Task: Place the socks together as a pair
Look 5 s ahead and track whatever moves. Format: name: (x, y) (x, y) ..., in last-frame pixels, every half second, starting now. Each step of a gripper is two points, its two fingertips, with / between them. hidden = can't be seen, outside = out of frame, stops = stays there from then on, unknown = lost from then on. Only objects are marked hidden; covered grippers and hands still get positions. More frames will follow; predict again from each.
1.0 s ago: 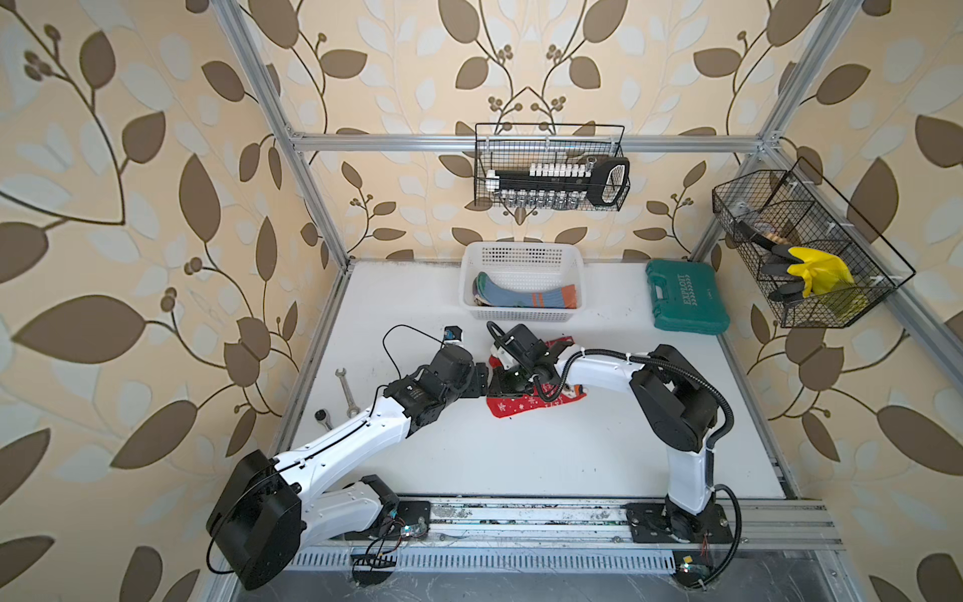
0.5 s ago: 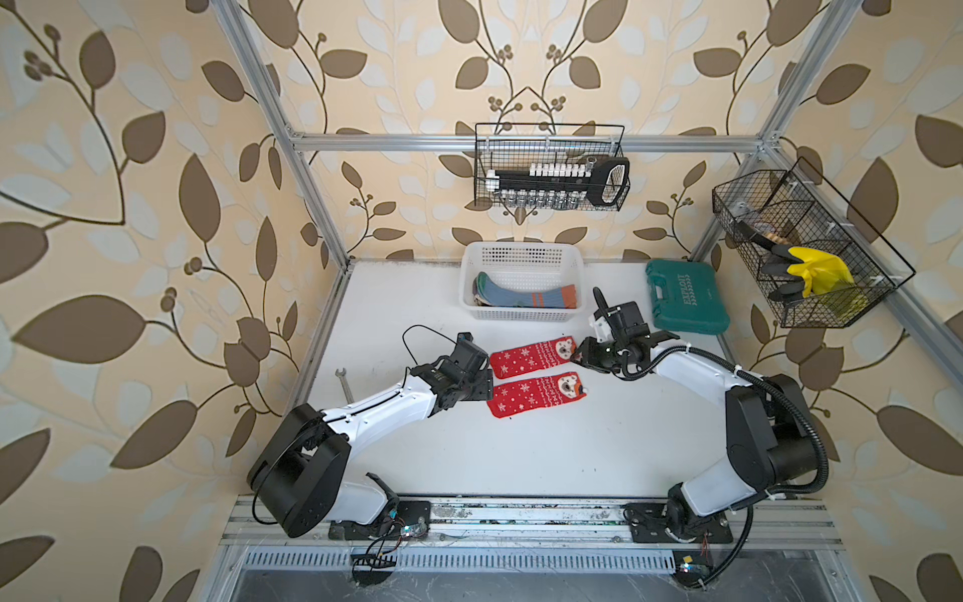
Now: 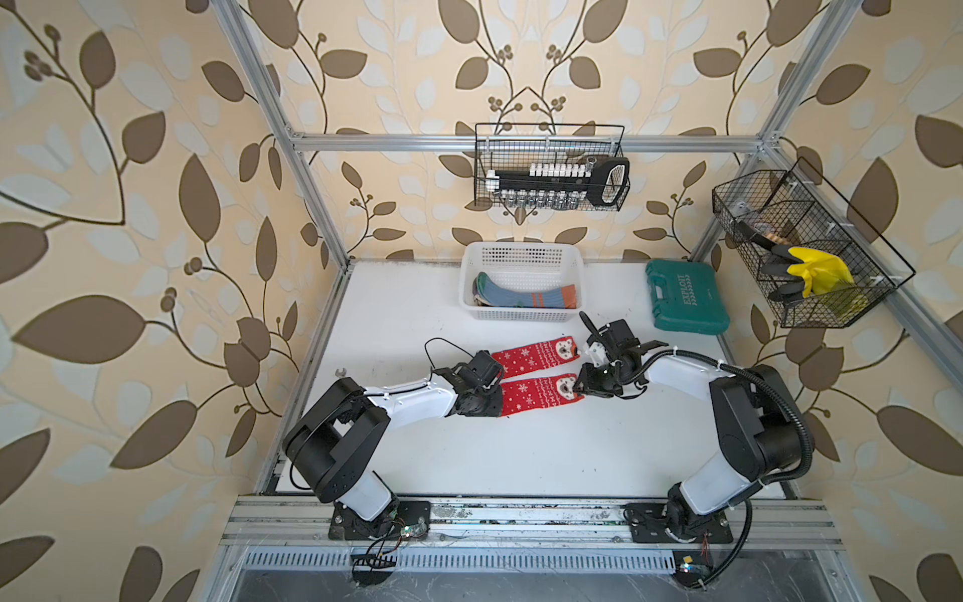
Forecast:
red Christmas sock: (537, 394) (539, 393) (536, 374) (536, 379) (535, 378) (536, 368) (533, 353) stops
left gripper: (500, 409)/(500, 402) (503, 403)/(503, 397) (510, 371)/(510, 365) (507, 381)/(507, 375) (507, 383)/(507, 377) (508, 377)/(508, 371) (507, 358)/(507, 352) (503, 357)/(503, 351) (497, 357)/(497, 351) stops
right gripper: (575, 390)/(576, 384) (581, 378)/(582, 372) (577, 358)/(578, 353) (555, 391)/(557, 385) (556, 384)/(558, 379) (568, 362)/(569, 357) (575, 341)/(576, 337) stops

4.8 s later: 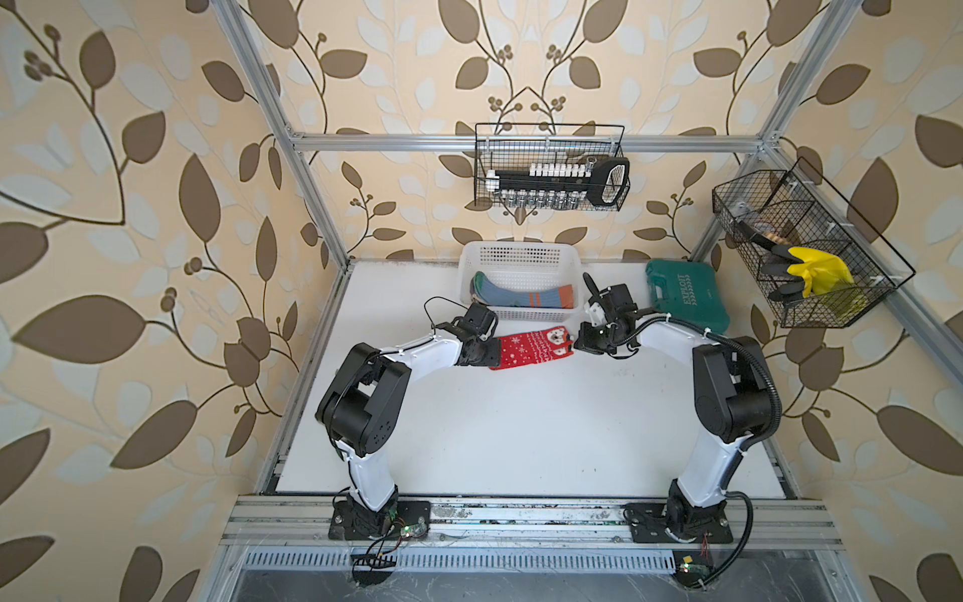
red Christmas sock: (531, 348) (531, 348) (532, 350) (533, 352) (533, 355) (534, 355) (532, 351) (534, 306) (532, 285) (527, 296) (527, 295)
red Christmas sock: (531, 352) (531, 352) (532, 354) (533, 355) (533, 355) (534, 355) (532, 352) (534, 308) (532, 287) (527, 298) (527, 296)
left gripper: (497, 363)/(497, 357) (497, 363)/(497, 357) (497, 363)/(497, 357) (497, 364)/(497, 358) (498, 362)/(498, 356) (497, 366)/(497, 360) (494, 363)/(494, 357) (502, 312)/(502, 306) (503, 286)/(503, 280) (495, 295)/(497, 289) (513, 312)/(516, 290)
right gripper: (573, 348)/(575, 343) (572, 342)/(573, 337) (572, 342)/(573, 337) (572, 342)/(573, 337) (573, 354)/(575, 349) (570, 355)/(573, 348) (566, 351)/(568, 345) (564, 303)/(565, 298) (560, 281)/(562, 277) (558, 290)/(560, 286) (584, 281)/(579, 272)

